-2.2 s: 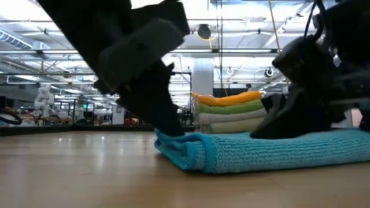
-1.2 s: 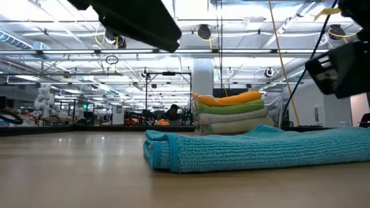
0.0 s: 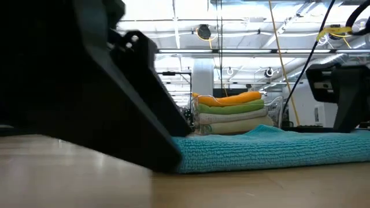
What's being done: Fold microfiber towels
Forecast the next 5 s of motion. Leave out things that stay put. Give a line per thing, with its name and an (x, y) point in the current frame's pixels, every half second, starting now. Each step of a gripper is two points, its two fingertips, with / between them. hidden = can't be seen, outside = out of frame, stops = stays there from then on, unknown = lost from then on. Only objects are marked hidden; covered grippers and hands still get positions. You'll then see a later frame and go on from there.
teal microfiber towel: (259, 149) (257, 148) (249, 120) (244, 105) (231, 115) (211, 128) (208, 130) (206, 132) (203, 134) stops
robot's left gripper: (188, 128)/(174, 153) (177, 160)/(174, 174) (181, 89)/(181, 89) (157, 78)/(157, 78) (149, 79)/(149, 79) (144, 121)/(144, 121) (145, 121)/(145, 122) (142, 108)/(146, 111) (166, 107)/(171, 107) (157, 123)/(159, 124) (155, 71)/(152, 69)
robot's right gripper: outside/(341, 130) (361, 158)/(351, 155) (356, 102)/(354, 102) (313, 85)/(312, 86) (309, 85)/(307, 86) (266, 98)/(265, 98) (257, 112)/(254, 116) (253, 71)/(244, 78) (233, 122)/(233, 122) (228, 124)/(228, 124) (248, 95)/(248, 95)

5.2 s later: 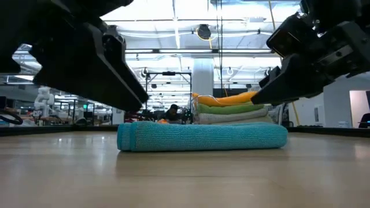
teal microfiber towel: (202, 136) (202, 136) (202, 136) (202, 136) (206, 122) (216, 87) (221, 70) (225, 78) (224, 85) (225, 88) (230, 92)
robot's left gripper: (148, 98)/(140, 105) (159, 133)/(154, 149) (155, 153)/(154, 158) (153, 156)/(152, 158) (164, 127)/(163, 128) (194, 83)/(194, 84) (202, 67)/(202, 68) (209, 78)/(209, 79) (204, 84)/(204, 85) (205, 90)/(205, 91) (204, 93)/(204, 98)
robot's right gripper: (256, 100)/(256, 100) (260, 101)/(260, 101) (275, 126)/(260, 121) (261, 153)/(248, 142) (252, 144)/(250, 143) (239, 73)/(239, 73) (242, 66)/(242, 65) (246, 72)/(246, 71) (244, 82)/(244, 82) (247, 87)/(247, 86) (252, 93)/(251, 90)

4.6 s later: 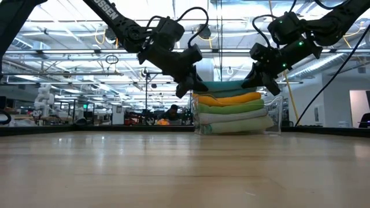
teal microfiber towel: (225, 88) (230, 92) (231, 92) (232, 91) stops
robot's left gripper: (205, 91)/(205, 93) (204, 92)/(205, 97) (205, 62)/(207, 63) (209, 78)/(213, 78) (205, 87)/(209, 86) (201, 94)/(205, 94) (203, 72)/(207, 71) (209, 94)/(211, 93) (210, 95)/(211, 95) (212, 90)/(212, 90) (198, 44)/(198, 43)
robot's right gripper: (248, 88)/(248, 87) (252, 93)/(251, 90) (249, 91)/(249, 86) (247, 77)/(247, 73) (227, 76)/(228, 77) (227, 98)/(227, 98) (227, 90)/(227, 90) (231, 73)/(231, 73) (234, 99)/(234, 99) (236, 95)/(236, 95) (244, 56)/(244, 56)

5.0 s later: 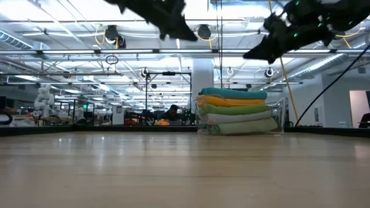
robot's left gripper: (198, 44)/(198, 43) (180, 26)/(180, 26) (145, 36)/(146, 36) (115, 56)/(115, 55) (103, 57)/(102, 56) (99, 48)/(97, 47) (94, 44)/(92, 43) (82, 37)/(80, 36) (77, 40)/(75, 38) (70, 38)/(68, 37) (76, 41)/(76, 41)
robot's right gripper: (244, 56)/(244, 56) (263, 36)/(263, 36) (272, 50)/(272, 50) (282, 65)/(282, 65) (288, 62)/(288, 62) (291, 58)/(291, 58) stops

